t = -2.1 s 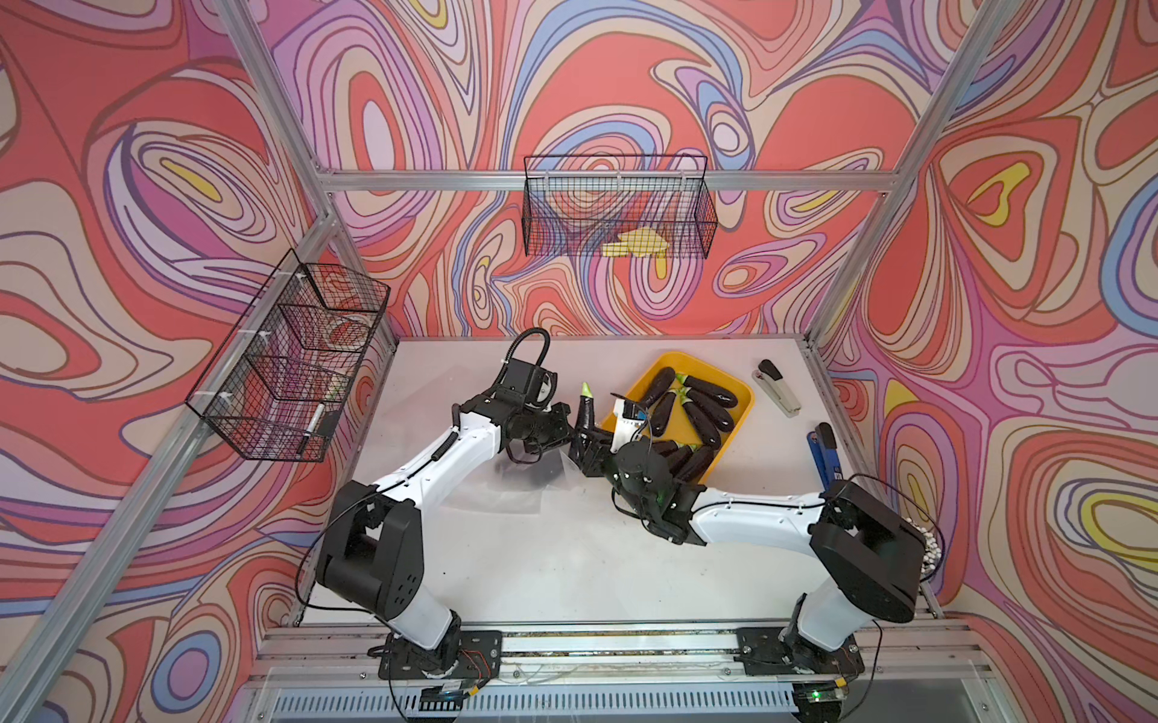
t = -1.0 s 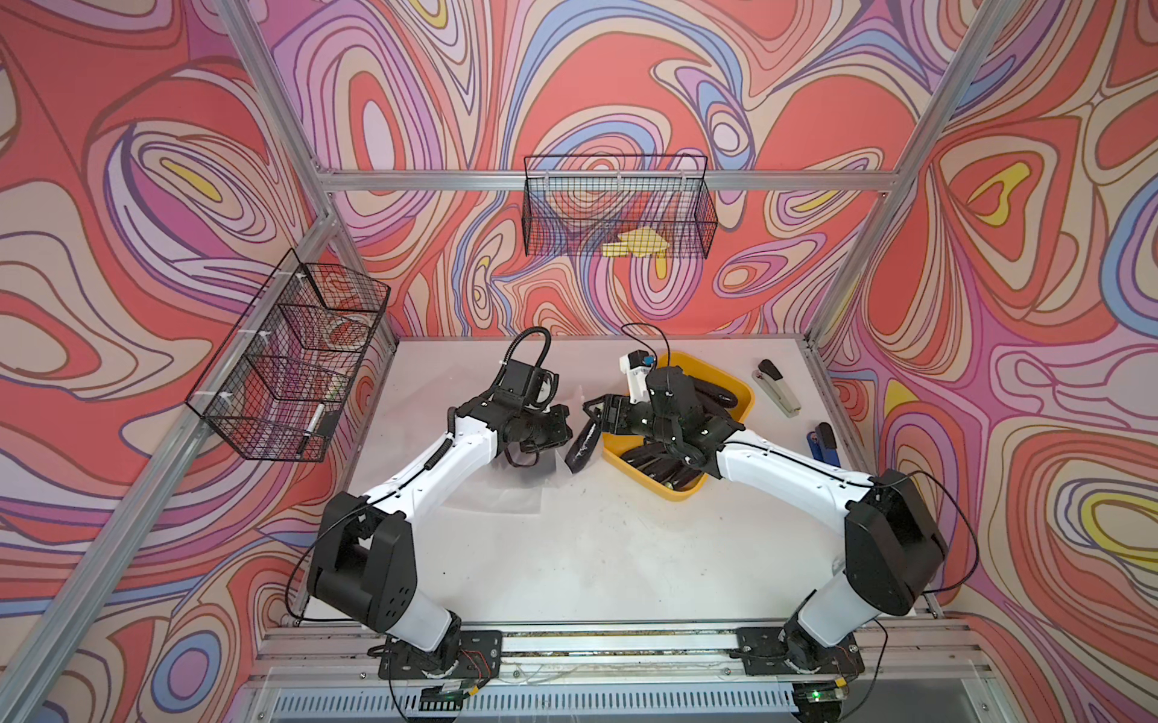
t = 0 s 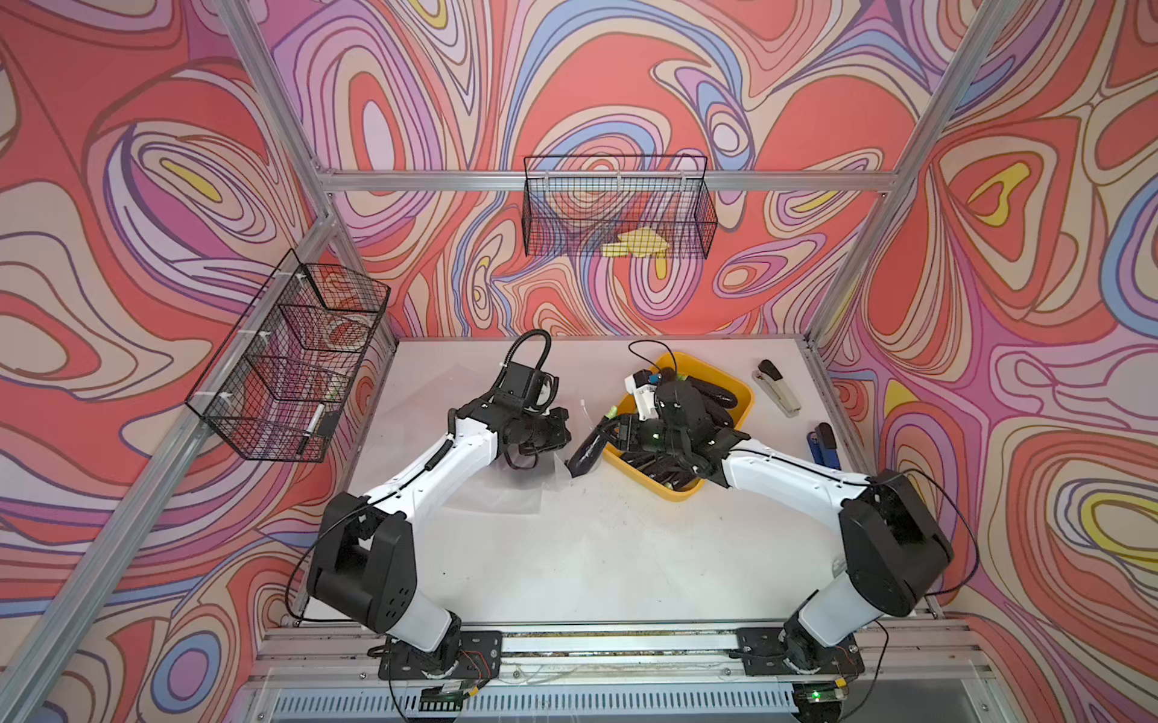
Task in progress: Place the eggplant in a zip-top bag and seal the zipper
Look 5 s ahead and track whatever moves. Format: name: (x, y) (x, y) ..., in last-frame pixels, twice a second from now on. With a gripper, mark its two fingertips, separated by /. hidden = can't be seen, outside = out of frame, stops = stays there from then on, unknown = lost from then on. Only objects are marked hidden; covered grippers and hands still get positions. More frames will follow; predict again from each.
dark purple eggplant with green stem: (590, 445) (581, 441) (567, 447) (559, 463) (558, 467) (557, 468) (562, 465) stops
robot's left gripper: (570, 438)/(571, 437) (571, 435)/(572, 435) (565, 420)/(565, 420) (572, 436)/(572, 436) (569, 443)/(570, 443) (571, 443)/(572, 443) (569, 435)/(590, 434) (553, 383)/(571, 394) (569, 376)/(578, 395) (577, 370)/(581, 394) (579, 388)/(580, 402)
robot's right gripper: (598, 428)/(606, 428) (579, 430)/(588, 429) (566, 422)/(589, 420) (588, 403)/(600, 403) (576, 419)/(590, 418) (582, 425)/(586, 424) (591, 409)/(591, 409) (587, 396)/(587, 396) (579, 400)/(579, 400) stops

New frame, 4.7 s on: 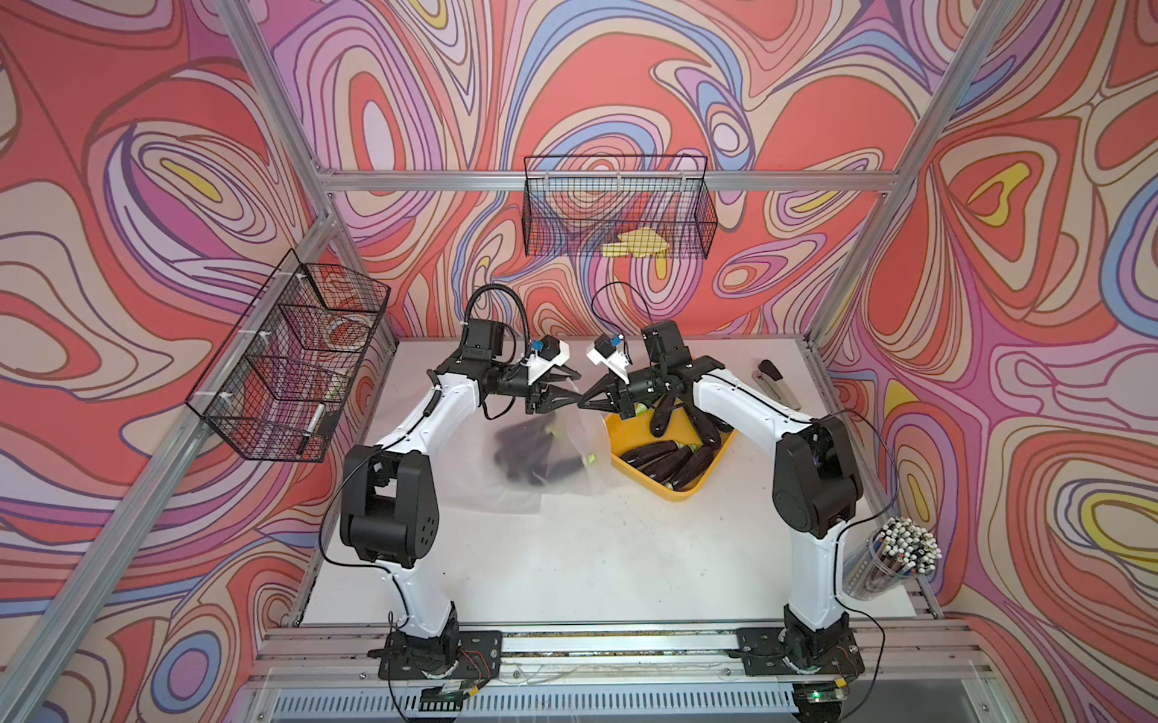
robot's left gripper: (580, 379)/(582, 398) (578, 390)/(579, 401) (576, 393)/(576, 394) (575, 389)/(575, 390) (575, 388)/(576, 388) (575, 388)/(575, 388) (578, 391)/(579, 391) (584, 384)/(584, 385) (568, 375)/(568, 376) (559, 371)/(559, 371) (552, 366)/(553, 367)
robot's right gripper: (579, 404)/(579, 404) (583, 402)/(583, 402) (583, 402)/(583, 401) (590, 384)/(594, 368) (572, 387)/(574, 379) (576, 385)/(576, 385) (580, 391)/(581, 390) (589, 389)/(590, 389) (596, 402)/(596, 402) (606, 419)/(607, 418) (617, 434)/(617, 433)

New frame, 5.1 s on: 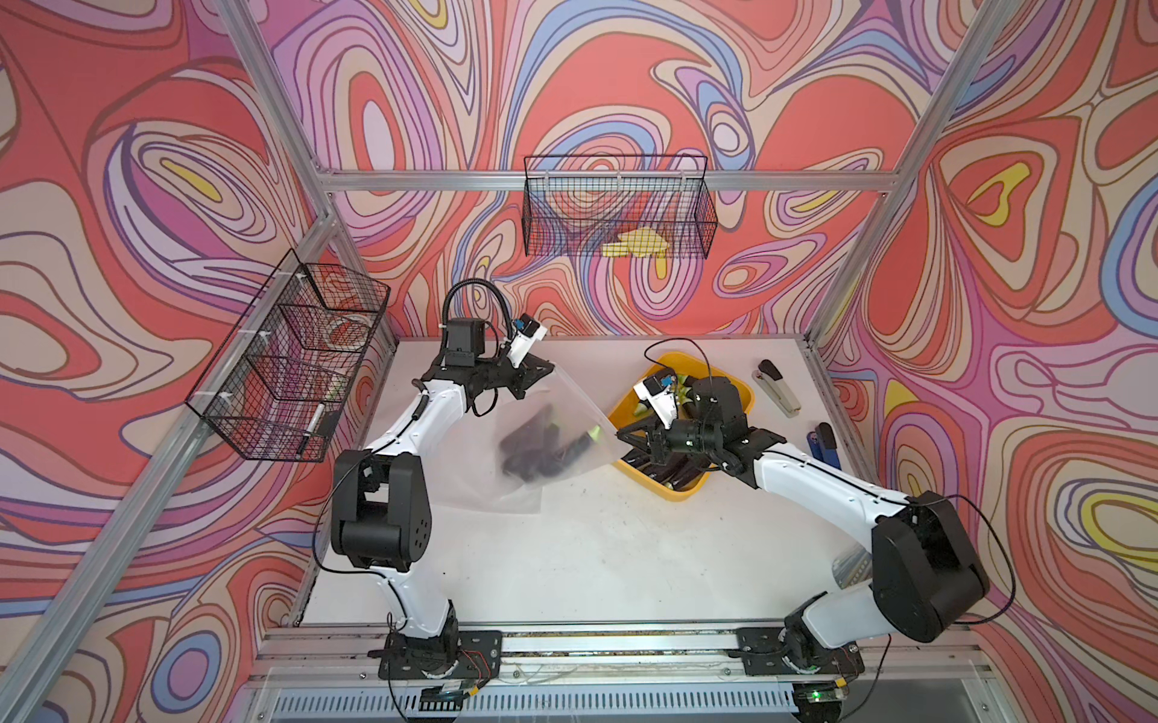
dark purple eggplant with green stem: (570, 452) (568, 450) (545, 387) (550, 357) (552, 367) stops
clear zip-top bag with eggplants: (545, 436) (543, 434) (523, 378) (530, 352) stops
robot's left gripper: (551, 366)/(551, 367) (548, 363)/(549, 363) (513, 309)/(514, 309) (513, 283)/(526, 283) (490, 314)/(532, 321) (508, 375)/(534, 379) (513, 476)/(537, 480) (514, 458)/(532, 460) (516, 462)/(533, 465) (525, 459)/(531, 460) (527, 456)/(528, 456)
robot's right gripper: (619, 436)/(619, 435) (618, 435)/(619, 434) (605, 421)/(615, 413) (594, 428)/(604, 419) (591, 432)/(601, 422) (592, 428)/(603, 418) (595, 429)/(606, 420) (596, 434)/(608, 425) (598, 435)/(610, 426) stops

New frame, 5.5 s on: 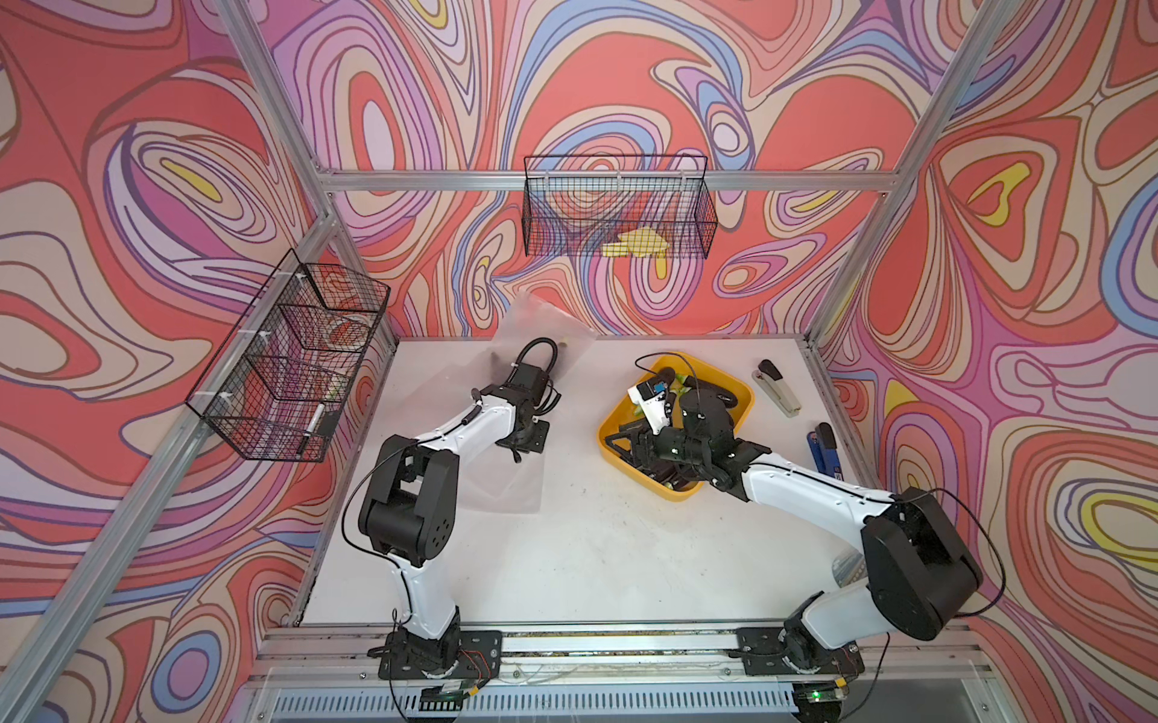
robot's left gripper: (526, 444)/(527, 444) (526, 449)/(538, 453) (531, 450)/(532, 450) (531, 444)/(531, 445) (540, 435)/(541, 435) (552, 441)/(553, 441) (553, 442)/(554, 442) (553, 442)/(554, 442) (552, 440)/(552, 440) (540, 437)/(549, 438) (529, 449)/(539, 451)
robot's right gripper: (606, 440)/(618, 431) (604, 437)/(616, 428) (605, 439)/(617, 430) (605, 441)/(618, 433) (578, 441)/(589, 437) (559, 432)/(568, 433) (553, 425)/(560, 426) (555, 430)/(559, 430) (554, 436)/(561, 438) (547, 438)/(547, 438) (548, 436)/(548, 436)

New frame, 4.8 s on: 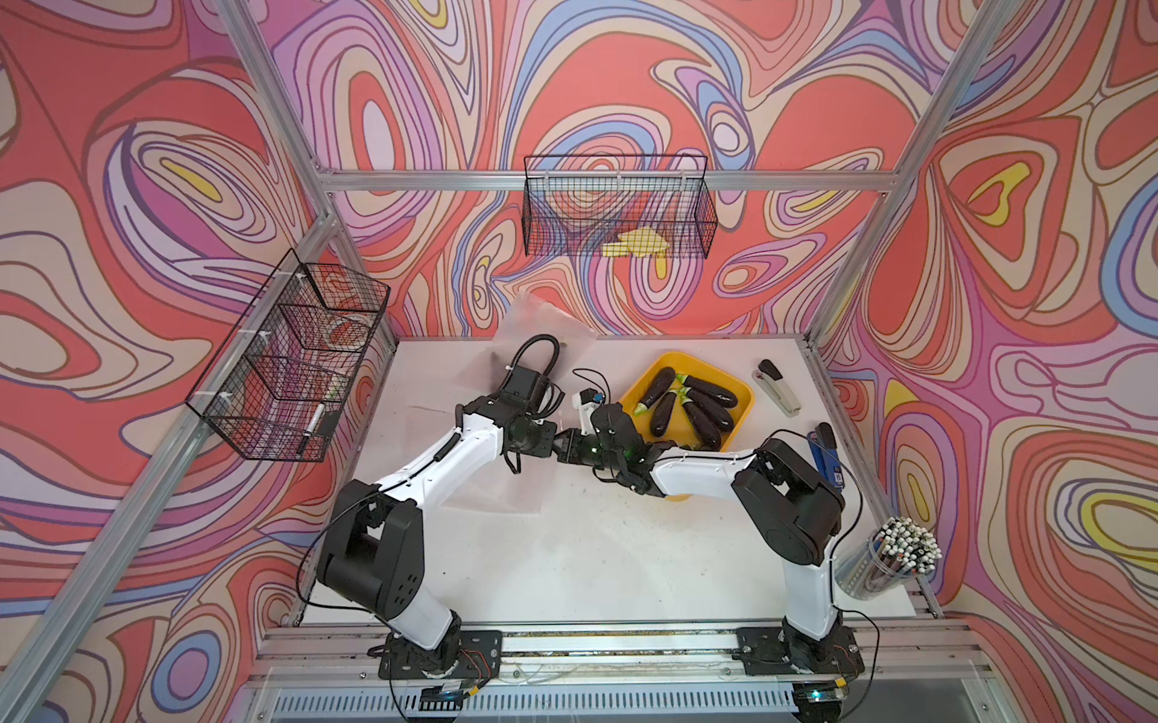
empty clear zip-top bag: (494, 461) (494, 461) (494, 461) (494, 461) (494, 461) (486, 474) stops
robot's left gripper: (534, 441)/(547, 443) (527, 450)/(528, 450) (502, 439)/(502, 439) (513, 420)/(514, 420) (475, 444)/(476, 444) (505, 480)/(506, 480) (524, 477)/(525, 477) stops
robot's right gripper: (547, 441)/(547, 441) (553, 432)/(553, 432) (512, 419)/(512, 419) (508, 429)/(508, 429) (483, 432)/(483, 432) (533, 476)/(540, 476) (565, 430)/(577, 431) (642, 445)/(660, 435) (654, 463)/(669, 447) (646, 445)/(660, 426) (644, 459)/(649, 435)

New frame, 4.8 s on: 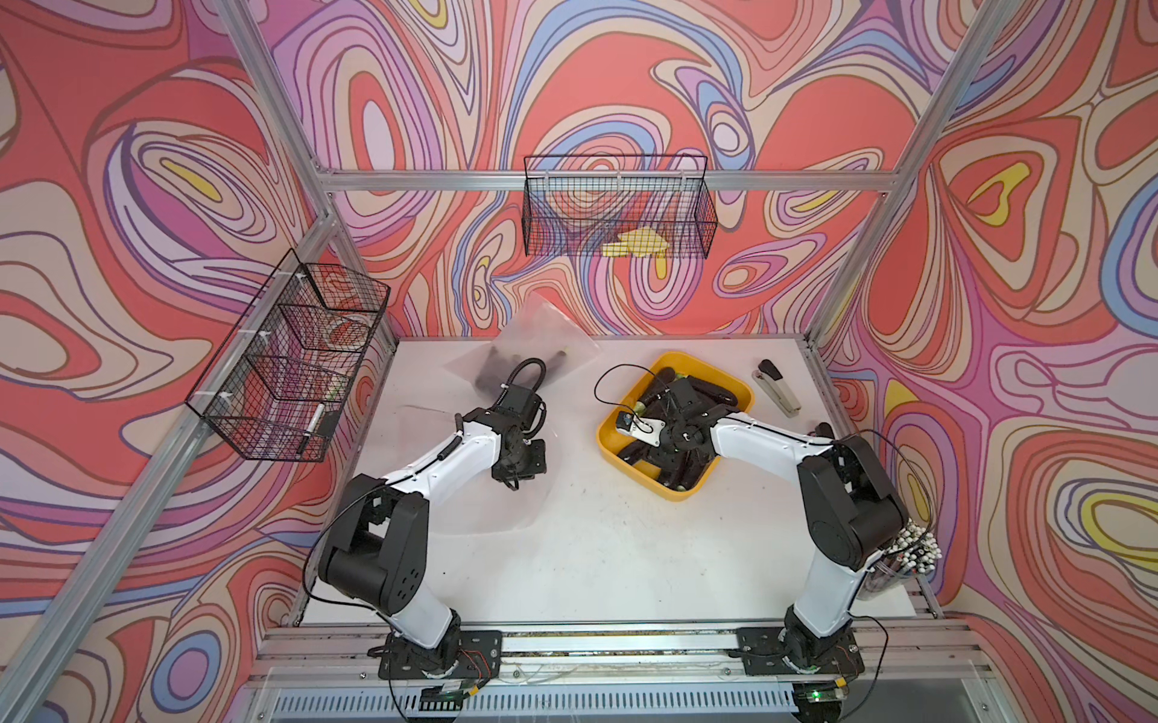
empty clear zip-top bag: (489, 479) (489, 479) (489, 479) (490, 480) (494, 480) (500, 479) (507, 479) (517, 481) (521, 478) stops
dark purple eggplant with green stem: (644, 446) (639, 441) (640, 436) (627, 438) (584, 465) (571, 474) (570, 475) (580, 469) stops
robot's left gripper: (531, 472)/(532, 472) (528, 471)/(529, 471) (530, 471)/(533, 470) (535, 476)/(536, 476) (541, 468)/(541, 467) (539, 471)/(539, 471) (549, 467)/(549, 467) (562, 475)/(563, 475) (570, 478)/(571, 478) (567, 468)/(567, 468) (561, 468)/(562, 468)
robot's right gripper: (645, 459)/(652, 436) (639, 450)/(644, 427) (645, 443)/(648, 433) (642, 416)/(648, 405) (578, 495)/(584, 497) (560, 475)/(566, 484) (558, 478)/(564, 488) (574, 465)/(578, 475) (570, 462)/(572, 473) (565, 453)/(569, 463) (576, 478)/(584, 487)

